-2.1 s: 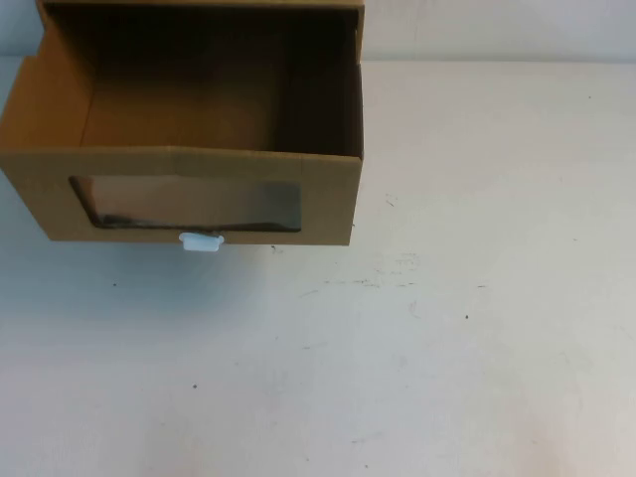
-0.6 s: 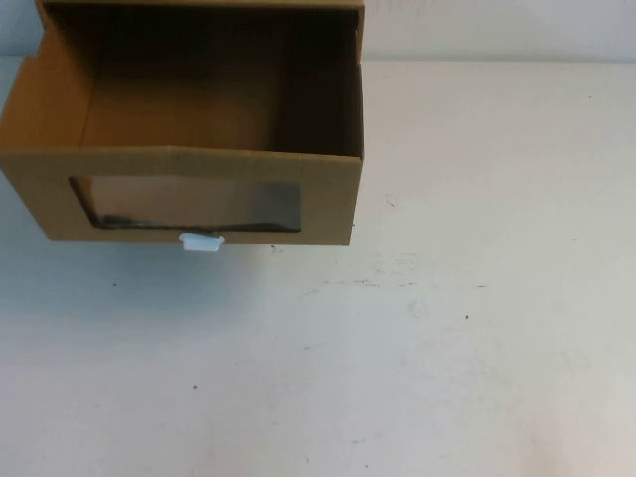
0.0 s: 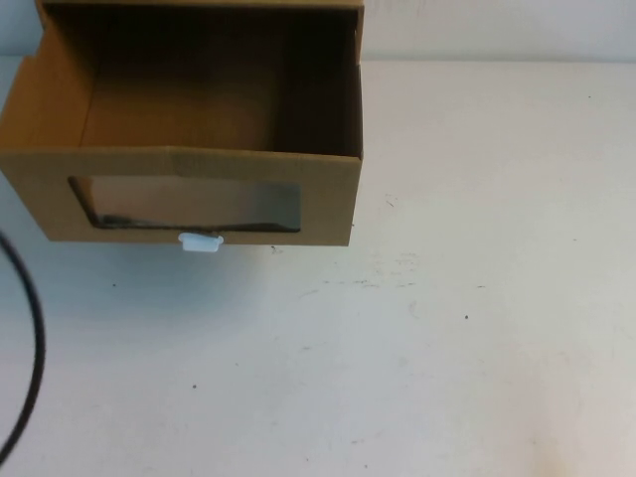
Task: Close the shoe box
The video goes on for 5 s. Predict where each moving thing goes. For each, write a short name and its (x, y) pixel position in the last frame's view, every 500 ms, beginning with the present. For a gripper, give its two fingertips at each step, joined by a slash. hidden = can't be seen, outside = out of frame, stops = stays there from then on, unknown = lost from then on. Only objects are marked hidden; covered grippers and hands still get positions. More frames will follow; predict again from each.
brown cardboard shoe box drawer: (189, 133) (189, 133) (189, 133) (189, 133) (189, 133) (189, 133) (189, 134) (191, 135) (193, 122) (196, 101) (206, 83)
robot's right gripper: outside outside outside outside (626, 431)/(626, 431) (553, 331)/(553, 331) (280, 257)/(280, 257) (189, 201)/(189, 201) (227, 145)/(227, 145) (236, 94)/(236, 94) (239, 45)/(239, 45)

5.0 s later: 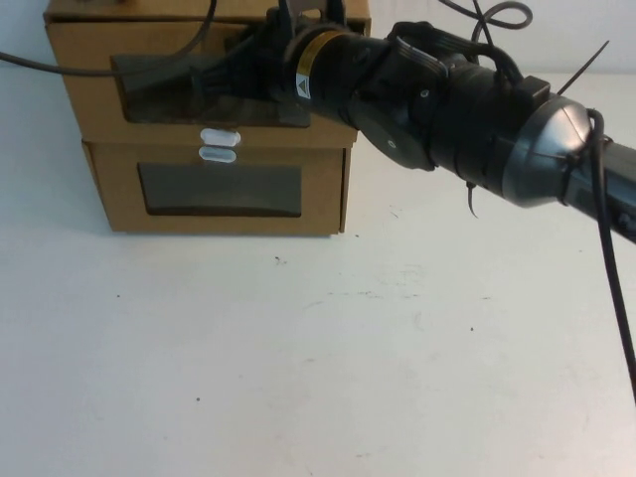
brown cardboard shoe box drawer: (206, 83) (210, 75) (207, 68) (207, 63) stops
robot's left gripper: outside outside outside (15, 14)/(15, 15) outside outside outside stops
robot's right gripper: (239, 45)/(239, 45) (249, 43)/(249, 43) (267, 63)/(267, 63) (625, 199)/(625, 199) outside outside (606, 396)/(606, 396) outside outside outside outside

